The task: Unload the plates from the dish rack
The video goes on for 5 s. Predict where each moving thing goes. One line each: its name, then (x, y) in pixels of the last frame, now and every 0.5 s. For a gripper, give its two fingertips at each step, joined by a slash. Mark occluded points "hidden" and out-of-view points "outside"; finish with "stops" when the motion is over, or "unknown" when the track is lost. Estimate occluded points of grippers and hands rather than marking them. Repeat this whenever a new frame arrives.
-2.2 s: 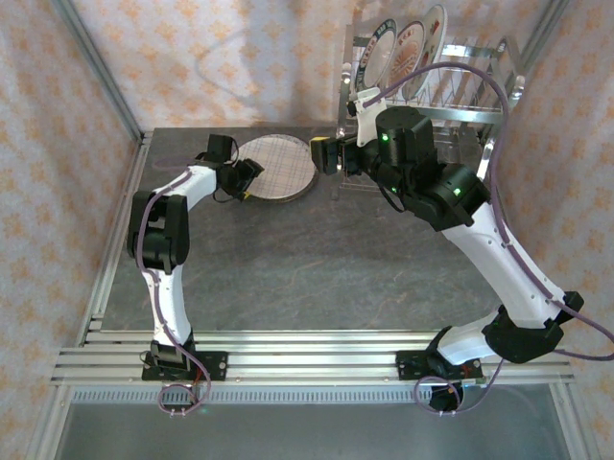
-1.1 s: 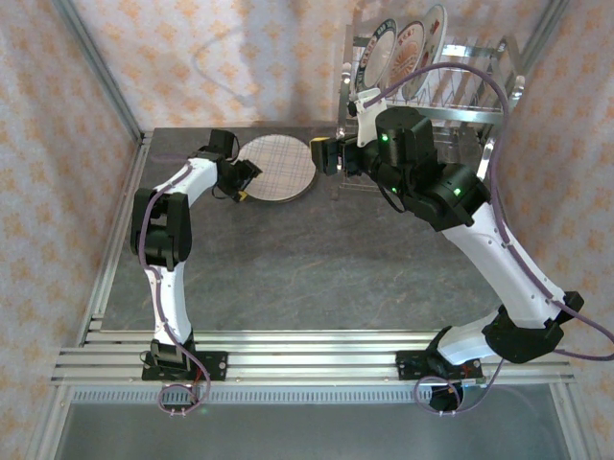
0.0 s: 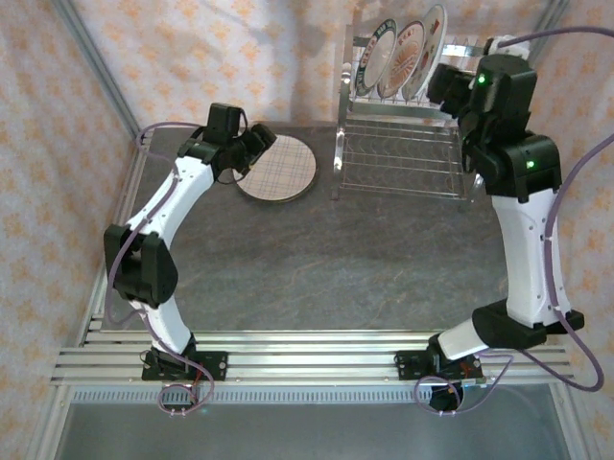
watermelon pattern plate: (424, 53) (424, 53) (424, 53) (424, 53) (424, 53) (424, 53) (424, 53) hidden hidden (436, 44) (447, 46)
robot's left gripper: (254, 159)/(270, 141) (293, 141)/(313, 129) (289, 137)/(309, 127) (290, 135)/(310, 126) (290, 135)/(309, 125) (288, 133)/(307, 124) (288, 133)/(307, 124) (288, 132)/(307, 122) (295, 133)/(313, 123) (311, 133)/(327, 123) (351, 138)/(364, 122)
robot's right gripper: (445, 73)/(487, 86) (441, 45)/(470, 56) (437, 43)/(460, 50) (435, 44)/(451, 49) (437, 44)/(441, 45) (436, 44)/(440, 45) (437, 39)/(441, 39) (437, 31)/(440, 31) (440, 30)/(444, 30) (454, 24)/(458, 25) (469, 25)/(473, 25)

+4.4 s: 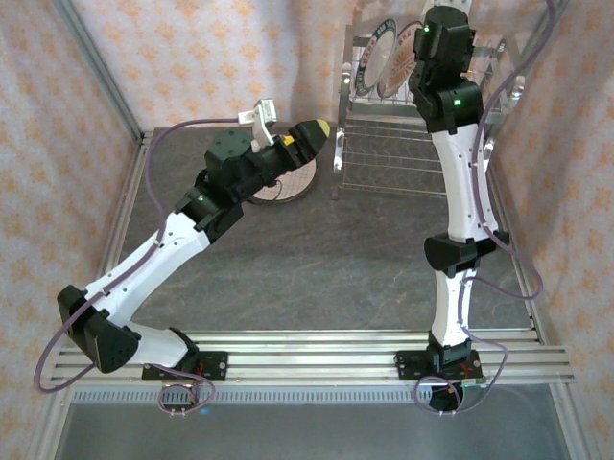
watermelon pattern plate: (434, 44) (445, 46) (455, 48) (473, 62) (472, 90) (458, 105) (454, 114) (444, 137) (416, 151) (377, 174) (348, 205)
robot's left gripper: (308, 135)/(325, 125) (341, 137)/(354, 122) (392, 140)/(400, 121) (422, 140)/(428, 120) (436, 138)/(438, 119) (435, 139)/(435, 127) (422, 137)/(422, 134) (409, 147)/(410, 144) (382, 155)/(384, 153) (346, 168)/(347, 167) (311, 217)/(312, 216)
robot's right gripper: (452, 25)/(456, 25) (465, 24)/(469, 25) (487, 32)/(491, 33) (509, 58)/(513, 58) (507, 84)/(510, 85) (491, 99)/(495, 100) (496, 114)/(499, 115) (474, 122)/(503, 135) (456, 124)/(492, 137) (427, 142)/(462, 143) (383, 162)/(416, 154)

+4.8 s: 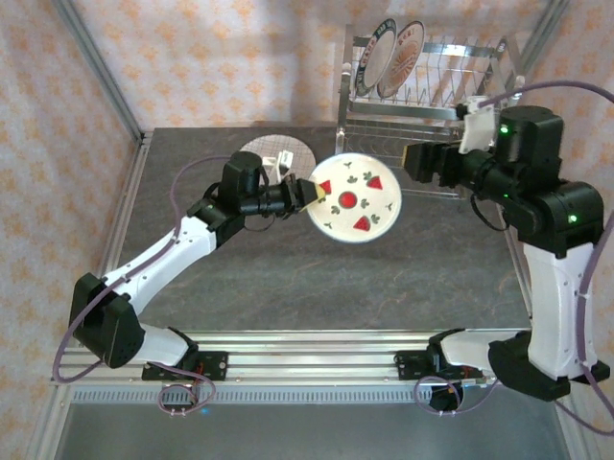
watermelon pattern plate: (353, 197) (340, 217) (327, 236) (314, 255) stops
robot's left gripper: (322, 194)/(323, 193) (299, 241)/(301, 240) (291, 244)/(293, 243) (288, 252)/(290, 251) (289, 252)/(291, 251) (290, 252)/(292, 251) (285, 259)/(290, 255) (277, 259)/(286, 254) (259, 251)/(277, 246) (256, 188)/(278, 180) (279, 132)/(290, 120)
robot's right gripper: (409, 151)/(443, 147) (370, 175)/(401, 163) (359, 191)/(388, 177) (357, 195)/(386, 180) (353, 197)/(380, 182) (352, 198)/(379, 183) (351, 198)/(378, 183) (352, 197)/(379, 182) (384, 151)/(422, 144) (433, 62)/(471, 72) (417, 49)/(447, 59)

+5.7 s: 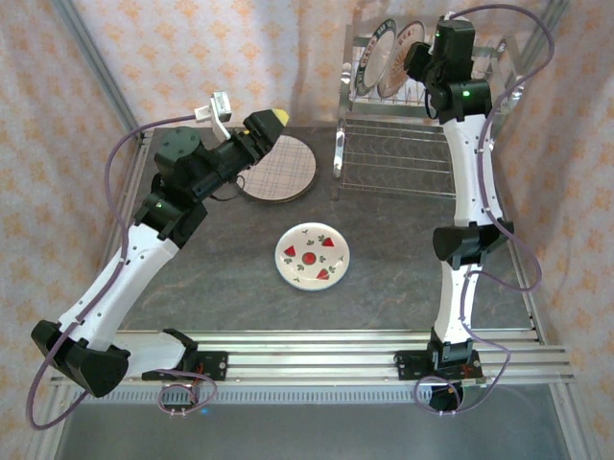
orange sunburst plate: (401, 59) (402, 57) (403, 55) (406, 50) (418, 41) (441, 38) (453, 59) (441, 90) (434, 104) (419, 115) (413, 111)
robot's left gripper: (275, 126)/(285, 114) (276, 129)/(285, 116) (274, 128)/(283, 116) (277, 122)/(282, 108) (270, 102)/(271, 90) (307, 109)/(310, 95) (377, 127)/(383, 112) (399, 132)/(403, 118) (396, 140)/(402, 126) (394, 141)/(399, 131) (384, 131)/(385, 130)
robot's right gripper: (414, 53)/(428, 58) (415, 55)/(419, 56) (418, 54)/(419, 55) (421, 48)/(422, 48) (437, 37)/(438, 38) (464, 32)/(465, 32) (485, 64)/(486, 64) (470, 98)/(471, 98) (468, 107)/(469, 107) (452, 118)/(453, 119) (446, 122)/(449, 125)

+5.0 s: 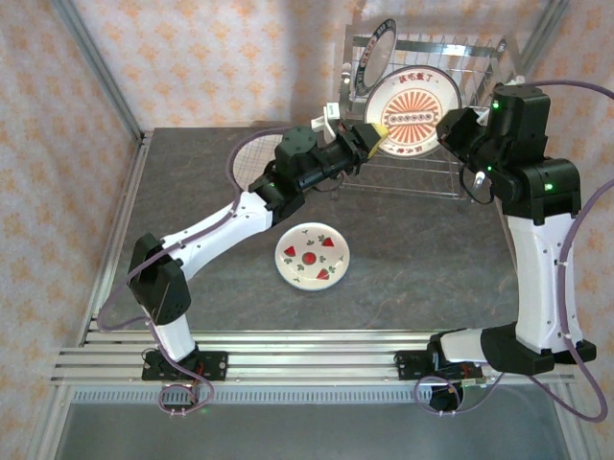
orange sunburst plate: (413, 111) (386, 116) (345, 164) (320, 225) (312, 244) (311, 248) (311, 251) stops
robot's left gripper: (384, 131)/(384, 130) (357, 131)/(357, 130) (318, 169)/(319, 168) (298, 226)/(298, 226) (290, 246)/(290, 245) (290, 250)/(290, 249) (290, 252)/(290, 252) (290, 255)/(290, 255) (288, 258)/(291, 256) (283, 260)/(289, 256) (280, 260)/(287, 257)
robot's right gripper: (445, 122)/(450, 126) (430, 111)/(458, 126) (383, 138)/(414, 137) (359, 182)/(388, 168) (352, 196)/(380, 178) (352, 196)/(379, 179) (350, 197)/(377, 180) (348, 198)/(374, 181) stops

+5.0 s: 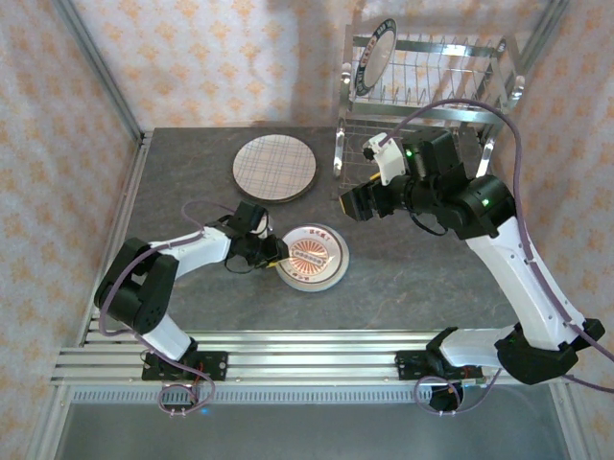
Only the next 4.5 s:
green-rimmed plate: (376, 57) (376, 57) (376, 57) (376, 57) (376, 57) (376, 57) (376, 57) (379, 52) (383, 44) (388, 35)
robot's left gripper: (280, 260)/(287, 257) (279, 260)/(286, 258) (270, 260)/(282, 258) (276, 195)/(291, 192) (279, 146)/(296, 139) (270, 138)/(284, 130) (254, 131)/(267, 122) (255, 131)/(267, 122) (255, 130)/(266, 120) (258, 127)/(268, 116)
robot's right gripper: (344, 198)/(371, 182) (345, 196)/(372, 181) (346, 191)/(374, 176) (397, 74)/(433, 81) (384, 53)/(416, 63) (380, 53)/(404, 61) (383, 56)/(396, 60) (394, 54)/(395, 54) (388, 50)/(390, 51) (403, 35)/(405, 36)

